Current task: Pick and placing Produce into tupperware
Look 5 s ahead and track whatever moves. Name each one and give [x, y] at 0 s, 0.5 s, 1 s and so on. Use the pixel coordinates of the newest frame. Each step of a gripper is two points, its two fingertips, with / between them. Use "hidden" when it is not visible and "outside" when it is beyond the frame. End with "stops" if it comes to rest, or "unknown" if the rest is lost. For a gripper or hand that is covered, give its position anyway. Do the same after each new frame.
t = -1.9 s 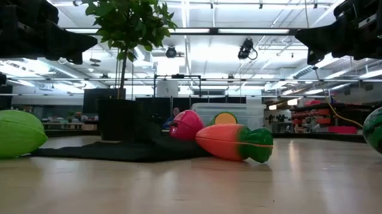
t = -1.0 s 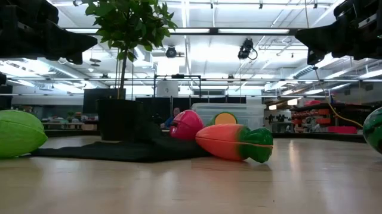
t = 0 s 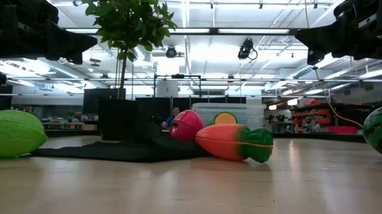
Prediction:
robot's left gripper: [97, 42]/[95, 41] [97, 42]/[95, 41] [97, 42]/[95, 41] [97, 42]/[95, 40] [97, 42]/[95, 40] [96, 25]/[95, 22] outside outside outside outside outside
robot's right gripper: [296, 34]/[295, 35] [296, 34]/[295, 35] [296, 34]/[295, 35] [296, 34]/[295, 35] [296, 34]/[295, 35] [300, 9]/[299, 11] outside outside outside outside outside

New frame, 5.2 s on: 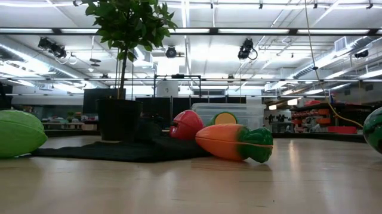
robot's right gripper: outside outside outside outside/[381, 65] outside/[381, 120] outside outside outside outside outside outside

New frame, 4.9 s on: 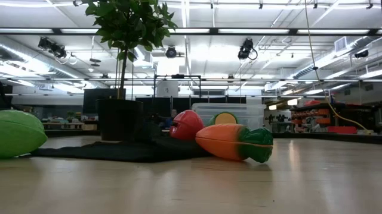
dark green toy watermelon: hidden hidden hidden [282, 67] [251, 77] [225, 87] [219, 96] [215, 103] [215, 105] [215, 109] [215, 121]
robot's right gripper: outside outside outside [282, 63]/[276, 77] [232, 76]/[239, 84] [213, 80]/[223, 86] [208, 95]/[219, 99] [206, 103]/[217, 106] [206, 104]/[222, 108] [205, 106]/[223, 111] [204, 107]/[221, 112]

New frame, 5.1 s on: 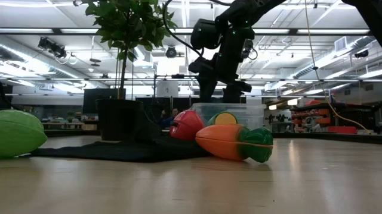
light green toy lime: [16, 134] [16, 134] [16, 134] [16, 134] [16, 134] [16, 134] [16, 134] [16, 133] [17, 133] [14, 131] [1, 116]
robot's left gripper: outside outside outside outside [46, 31]/[9, 2] [35, 103]/outside [32, 130]/outside [52, 133]/outside [40, 149]/outside [27, 151]/outside outside
robot's right gripper: [203, 107]/[221, 112] [204, 106]/[222, 111] [219, 65]/[232, 75] [270, 8]/[273, 26] [271, 12]/[276, 29] [270, 10]/[275, 27] [270, 9]/[275, 27] [267, 12]/[273, 29] stops

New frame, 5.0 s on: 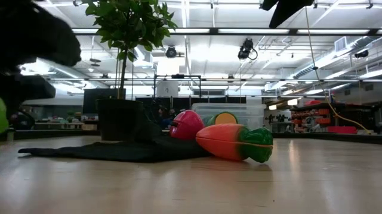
light green toy lime: [1, 116] [33, 25] [105, 6] hidden hidden hidden hidden [245, 48] [233, 72] [222, 91] [217, 96]
robot's left gripper: outside [49, 58]/[27, 14] [134, 17]/outside outside outside outside [272, 4]/outside [247, 39]/[258, 40] [237, 78]/[245, 85] [225, 96]/[234, 100] [216, 102]/[223, 105]
robot's right gripper: [266, 11]/[273, 28] [267, 11]/[272, 28] [293, 16]/[294, 30] [324, 11]/[322, 25] [340, 10]/[335, 23] outside outside outside stops

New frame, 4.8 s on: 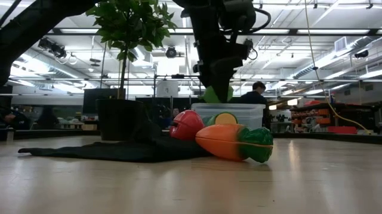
light green toy lime: [218, 95] [217, 97] [230, 114] [244, 130] stops
robot's left gripper: [217, 102]/[224, 104] [216, 101]/[223, 105] [224, 95]/[231, 98] [275, 32]/[283, 16] [251, 29]/[230, 10] [207, 34]/[177, 8] outside outside outside outside outside

